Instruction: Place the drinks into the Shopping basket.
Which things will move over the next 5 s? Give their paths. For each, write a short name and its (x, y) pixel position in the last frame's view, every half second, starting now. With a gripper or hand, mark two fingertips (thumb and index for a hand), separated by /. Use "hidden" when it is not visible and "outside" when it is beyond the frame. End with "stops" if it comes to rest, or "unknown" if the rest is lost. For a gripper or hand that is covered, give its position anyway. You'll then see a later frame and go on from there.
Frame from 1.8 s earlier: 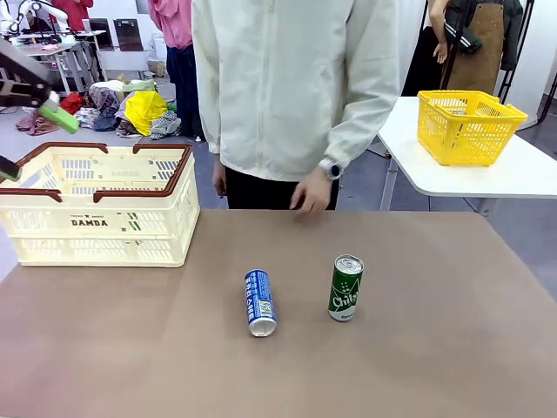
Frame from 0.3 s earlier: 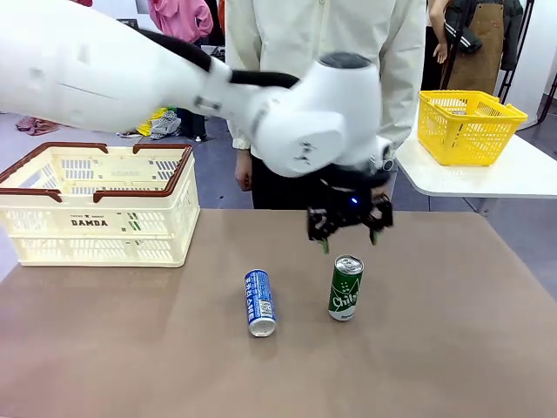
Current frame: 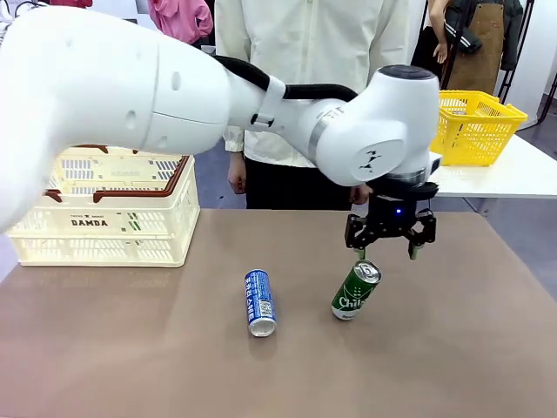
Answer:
green soda can: (356, 290) (366, 293) (396, 323) (393, 337) (375, 319) (358, 301) (350, 293) stops
human hand on the left: (243, 189)/(240, 194) (238, 194)/(236, 199) (234, 192)/(232, 198) (229, 172)/(229, 177) outside outside outside outside outside (238, 197)/(235, 203) (237, 195)/(234, 200)
human hand on the right: (352, 199)/(357, 205) (343, 193)/(346, 199) outside (372, 332)/(396, 327) (352, 313)/(375, 310) (340, 278)/(357, 277) (347, 222)/(354, 226) (352, 195)/(355, 200) (349, 192)/(353, 197) (342, 193)/(346, 199) outside
robot's left gripper: (405, 257)/(360, 259) (396, 235)/(352, 237) (388, 235)/(344, 237) (390, 235)/(345, 236) (389, 246)/(337, 242) (352, 327)/(294, 300) (319, 316)/(259, 297) (331, 326)/(270, 305) (327, 309)/(270, 290) (343, 253)/(294, 238) (378, 254)/(331, 243)

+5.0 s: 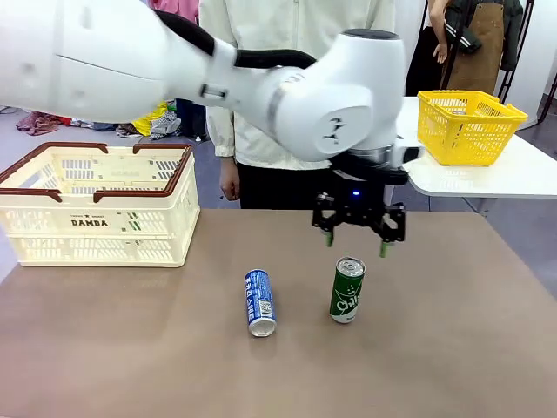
green soda can: (347, 290) (347, 290) (347, 290) (347, 290) (347, 290) (347, 290) (348, 291) (350, 286) (343, 251) (334, 244) (311, 221)
robot's left gripper: (378, 254)/(331, 243) (378, 248)/(331, 237) (373, 259)/(327, 249) (366, 280)/(321, 271) (373, 296)/(328, 286) (371, 293)/(328, 283) (363, 295)/(335, 288) (364, 291)/(336, 283) (354, 242)/(319, 231) (353, 251)/(320, 240) (348, 242)/(315, 231)

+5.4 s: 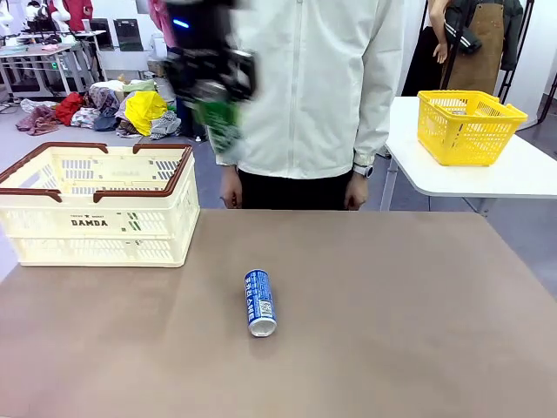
green soda can: (218, 121) (82, 97) (71, 88) (63, 112) (59, 143) (71, 174) (80, 192) (84, 200) hidden hidden hidden
robot's left gripper: (247, 128)/(216, 125) (96, 94)/(66, 97) (88, 85)/(58, 93) (84, 104)/(55, 110) (71, 139)/(45, 143) (83, 176)/(61, 179) (93, 190)/(71, 193) (95, 198)/(73, 200) (101, 194)/(67, 197) (97, 171)/(60, 174) (65, 75)/(31, 102)

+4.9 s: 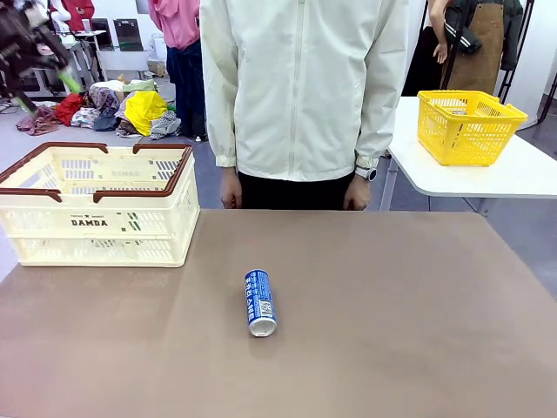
robot's left gripper: (76, 93)/(38, 112) outside outside (6, 68)/(3, 108) outside outside outside outside (80, 109)/(57, 155) (236, 213)/(187, 234) (246, 240)/(198, 254)

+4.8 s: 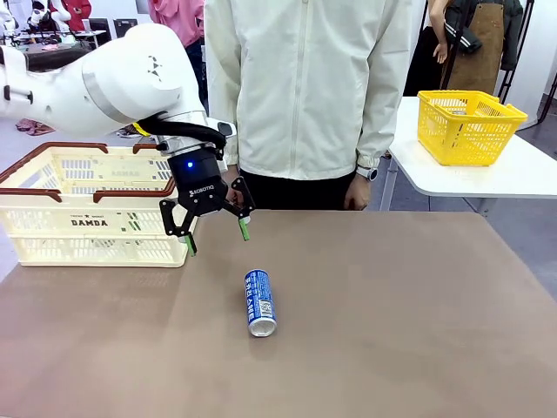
blue drink can: (260, 303) (260, 303) (260, 303) (260, 303) (260, 303) (260, 303) (258, 304) (256, 303) (261, 289) (272, 259) (270, 249)
robot's left gripper: (246, 240)/(197, 254) (247, 239)/(199, 254) (292, 272)/(242, 279) (281, 288)/(236, 291) (277, 296)/(235, 301) (276, 306)/(234, 310) (273, 305)/(238, 308) (264, 309)/(243, 311) (272, 298)/(251, 298) (283, 267)/(257, 264) (284, 262)/(258, 259)

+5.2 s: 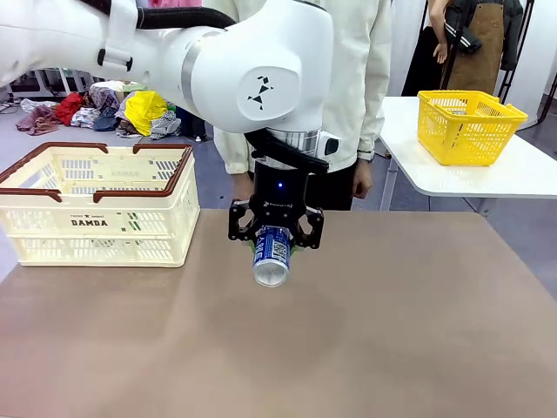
blue drink can: (272, 253) (184, 160) (124, 134) (109, 142) (120, 154) (135, 174) (141, 189) (143, 192) (151, 224) (153, 237) (153, 241)
blue drink can: hidden hidden hidden (465, 114) (445, 133) (413, 164) (398, 244) (411, 275) (417, 277) stops
human hand on the left: (252, 209)/(248, 215) (287, 210)/(282, 217) (295, 207)/(290, 214) (290, 205)/(285, 210) (274, 203)/(269, 209) (250, 201)/(245, 207) (236, 181)/(235, 188) (229, 183)/(228, 188) (227, 190)/(226, 196) (230, 195)/(228, 201) (232, 197)/(230, 203)
human hand on the right: (354, 193)/(358, 198) (396, 121)/(406, 124) (434, 102)/(446, 108) (452, 109)/(463, 115) (435, 127)/(450, 133) (403, 155)/(424, 164) (386, 230)/(412, 245) (398, 269)/(427, 275) (392, 219)/(403, 221) (367, 205)/(373, 208) (350, 206)/(355, 209)
robot's left gripper: (285, 264)/(259, 261) (225, 168)/(201, 171) (121, 141)/(99, 144) (135, 153)/(114, 156) (151, 153)/(133, 156) (156, 181)/(139, 181) (158, 199)/(142, 200) (160, 201)/(144, 202) (163, 198)/(141, 200) (167, 189)/(134, 192) (157, 153)/(124, 159)

